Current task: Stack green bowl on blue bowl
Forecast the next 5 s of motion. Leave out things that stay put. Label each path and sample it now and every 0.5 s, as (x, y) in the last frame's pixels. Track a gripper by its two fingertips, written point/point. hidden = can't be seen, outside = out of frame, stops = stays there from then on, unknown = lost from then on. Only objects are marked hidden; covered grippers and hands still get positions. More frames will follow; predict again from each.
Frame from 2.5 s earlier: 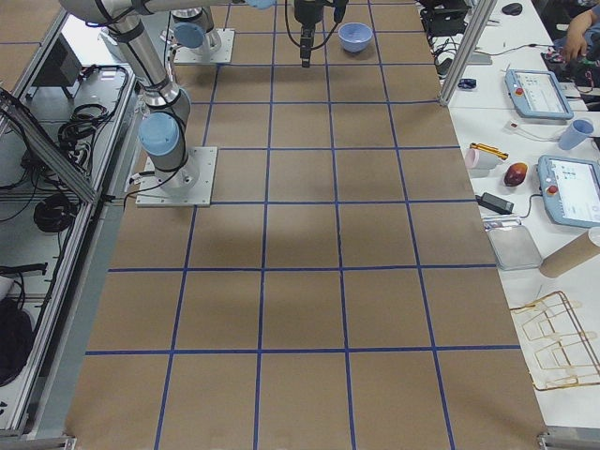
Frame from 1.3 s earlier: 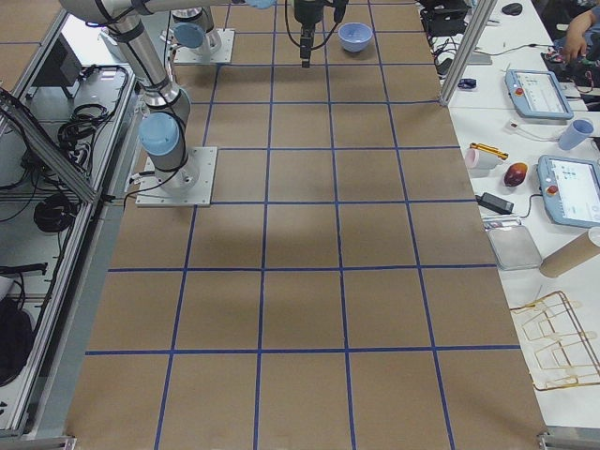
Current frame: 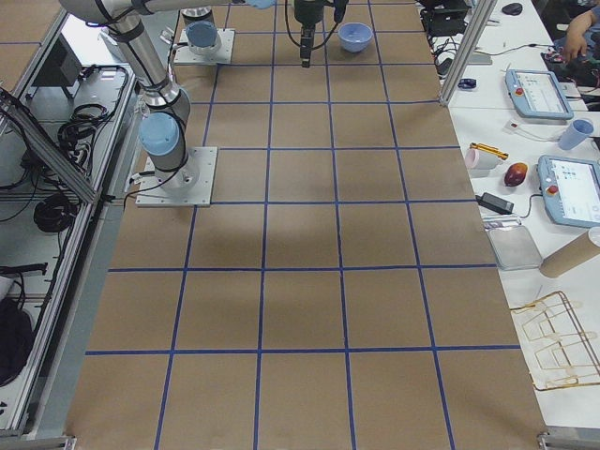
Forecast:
robot's left gripper: outside outside outside outside outside outside outside/(296, 1) outside/(295, 2) outside/(296, 3) stops

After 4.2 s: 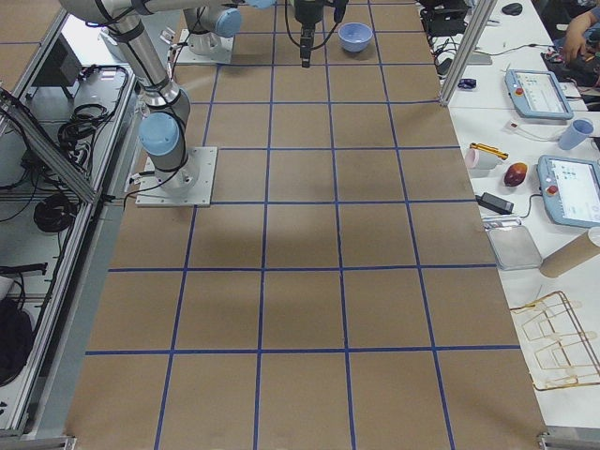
green bowl: hidden hidden hidden hidden hidden hidden hidden (341, 3) (350, 9) (358, 14) (358, 21)
robot's left gripper: outside/(296, 3) (296, 2)/(296, 3) (296, 1)/(296, 2) outside outside outside outside (334, 3)/(335, 3) (342, 10)/(343, 10) (348, 15)/(348, 16) (349, 20)/(350, 21)

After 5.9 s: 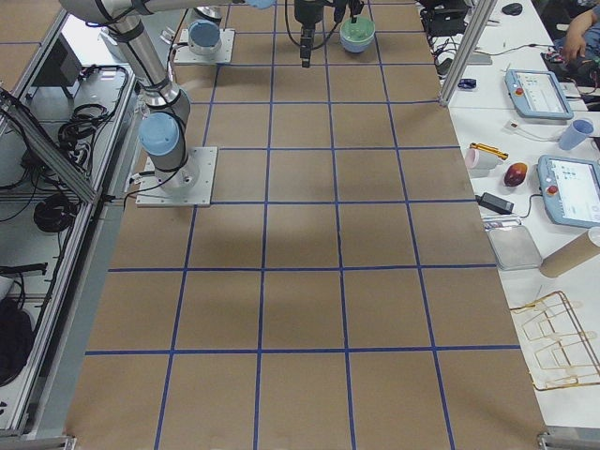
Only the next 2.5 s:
robot's left gripper: (348, 21)/(350, 24) (344, 8)/(351, 15) outside/(344, 1) outside outside outside

